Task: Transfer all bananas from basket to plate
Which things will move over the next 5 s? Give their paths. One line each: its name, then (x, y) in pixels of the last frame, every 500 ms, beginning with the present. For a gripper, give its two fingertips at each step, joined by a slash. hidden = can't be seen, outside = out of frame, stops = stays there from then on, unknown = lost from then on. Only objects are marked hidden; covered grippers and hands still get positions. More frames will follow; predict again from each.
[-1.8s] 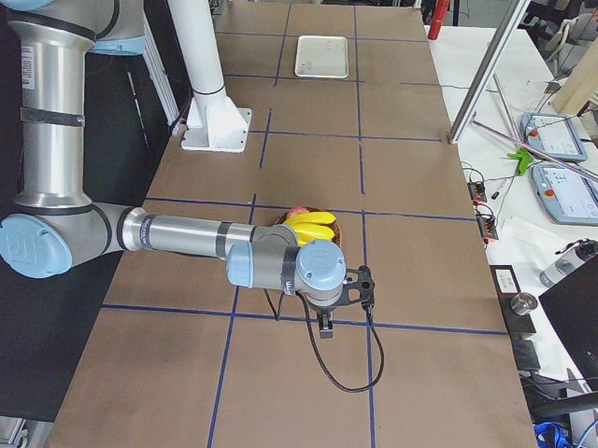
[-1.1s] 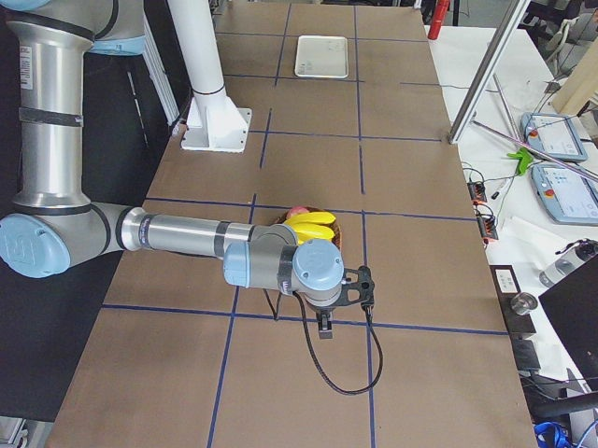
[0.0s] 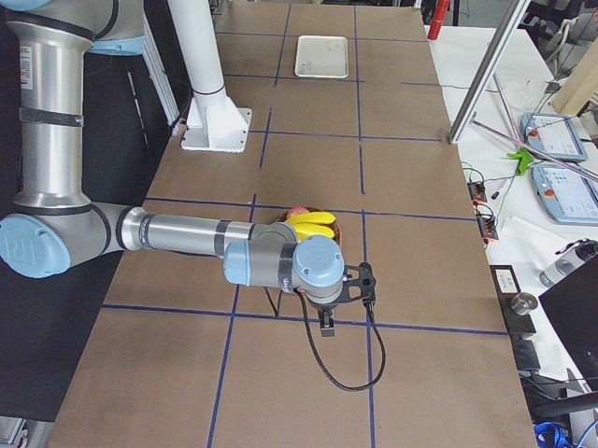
robot's right gripper: (326, 288)/(329, 324) (329, 271)/(334, 306) (325, 239)/(330, 271) (317, 218)/(319, 247) (305, 219)/(306, 245) (300, 220)/(303, 241) (297, 225)/(300, 243) (293, 227)/(297, 245) (291, 231)/(294, 248) (289, 234)/(292, 249) (291, 228)/(294, 243)

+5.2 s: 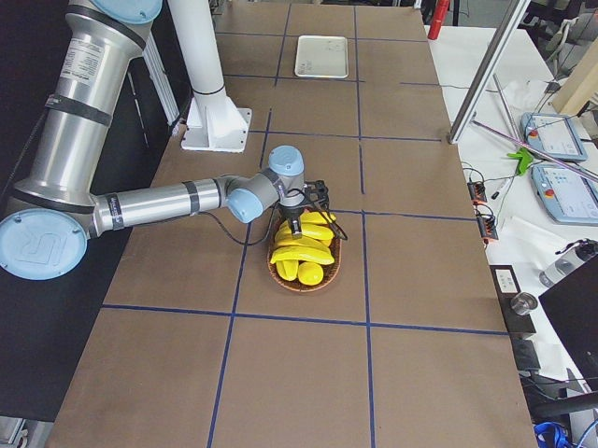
yellow banana: (308, 231) (308, 231) (308, 231) (308, 231) (308, 231) (308, 231) (311, 225) (321, 208) (332, 192) (336, 159) (335, 112)
robot's right gripper: (293, 224)/(296, 239) (297, 220)/(301, 235) (298, 221)/(302, 235) (299, 221)/(301, 233) (297, 223)/(300, 234) (296, 225)/(299, 237) (296, 226)/(299, 237) (301, 219)/(303, 229) (315, 204)/(319, 215) (342, 146)/(344, 157) (339, 90)/(339, 100)

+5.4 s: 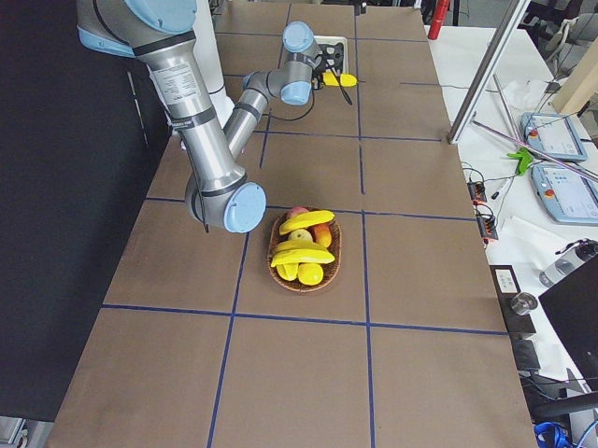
yellow banana: (335, 79) (327, 74) (319, 68) (316, 64) (319, 60) (322, 57) (324, 51) (326, 45) stops
robot's left gripper: (358, 18)/(364, 17) (347, 41)/(354, 38) (327, 63)/(331, 59) (318, 73)/(321, 70) (321, 73)/(323, 72) (331, 67)/(334, 66) (346, 49)/(348, 50) (338, 43)/(340, 45) (336, 42)/(338, 45) (336, 36)/(337, 42) (338, 26)/(340, 35)
robot's right gripper: (322, 72)/(321, 83) (305, 64)/(305, 74) (302, 61)/(302, 71) (302, 60)/(302, 70) (301, 55)/(301, 69) (300, 49)/(301, 73) (307, 52)/(308, 77) (320, 67)/(319, 91) (329, 86)/(330, 109) (331, 93)/(332, 115) (334, 111)/(336, 134)

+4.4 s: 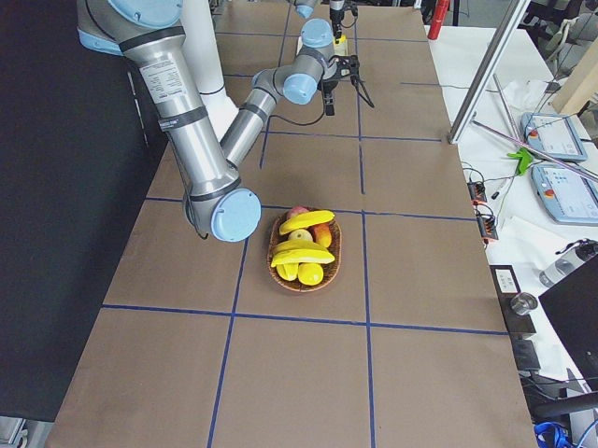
yellow banana: (307, 220) (307, 220) (307, 220) (307, 220) (307, 220) (307, 220) (307, 220) (307, 220) (310, 211) (321, 178) (338, 122)
robot's left gripper: (336, 39)/(337, 43) (337, 29)/(339, 38) (339, 14)/(341, 24) (337, 20)/(340, 29) (333, 29)/(336, 38) (333, 29)/(336, 38) (333, 29)/(336, 38) (333, 29)/(336, 38) (333, 29)/(336, 38) (333, 29)/(336, 38) (333, 43)/(338, 48)
robot's right gripper: (330, 92)/(332, 114) (334, 102)/(335, 125) (328, 145)/(331, 168) (311, 178)/(317, 201) (301, 196)/(306, 218) (295, 203)/(301, 225) (294, 207)/(300, 228) (293, 214)/(297, 229) (299, 212)/(301, 220) (304, 182)/(307, 192) (326, 121)/(327, 131)

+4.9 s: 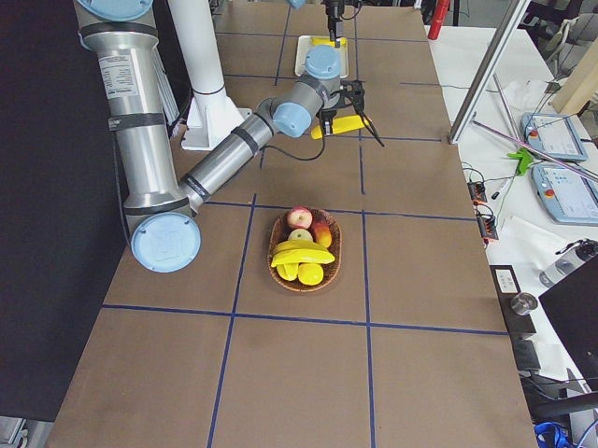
yellow banana: (339, 125) (329, 104) (319, 84) (314, 73) (314, 72) (314, 72) (319, 71) (323, 59) (327, 48) stops
robot's left gripper: (333, 41)/(337, 48) (337, 50)/(343, 48) (329, 63)/(334, 59) (323, 72)/(327, 67) (315, 78)/(318, 74) (315, 79)/(316, 78) (327, 77)/(329, 76) (343, 60)/(345, 62) (330, 49)/(332, 53) (332, 45)/(334, 49) (336, 39)/(341, 49)
robot's right gripper: (326, 129)/(327, 139) (316, 84)/(316, 94) (299, 75)/(300, 83) (296, 73)/(297, 81) (296, 72)/(297, 80) (296, 67)/(297, 83) (295, 61)/(297, 85) (313, 74)/(312, 97) (322, 88)/(321, 111) (324, 90)/(323, 112) (327, 94)/(326, 116)

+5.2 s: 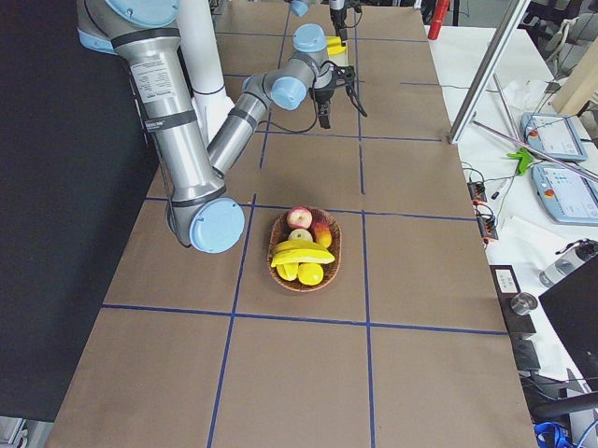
robot's left gripper: (339, 36)/(344, 46) (341, 42)/(347, 48) (332, 58)/(339, 63) (329, 66)/(336, 71) stops
robot's right gripper: (328, 106)/(328, 128) (318, 158)/(322, 181) (299, 202)/(305, 226) (292, 229)/(296, 257) (291, 240)/(290, 268) (293, 244)/(291, 272) (295, 245)/(294, 273) (294, 245)/(293, 273) (293, 245)/(292, 273) (293, 245)/(292, 271) (292, 249)/(292, 267)

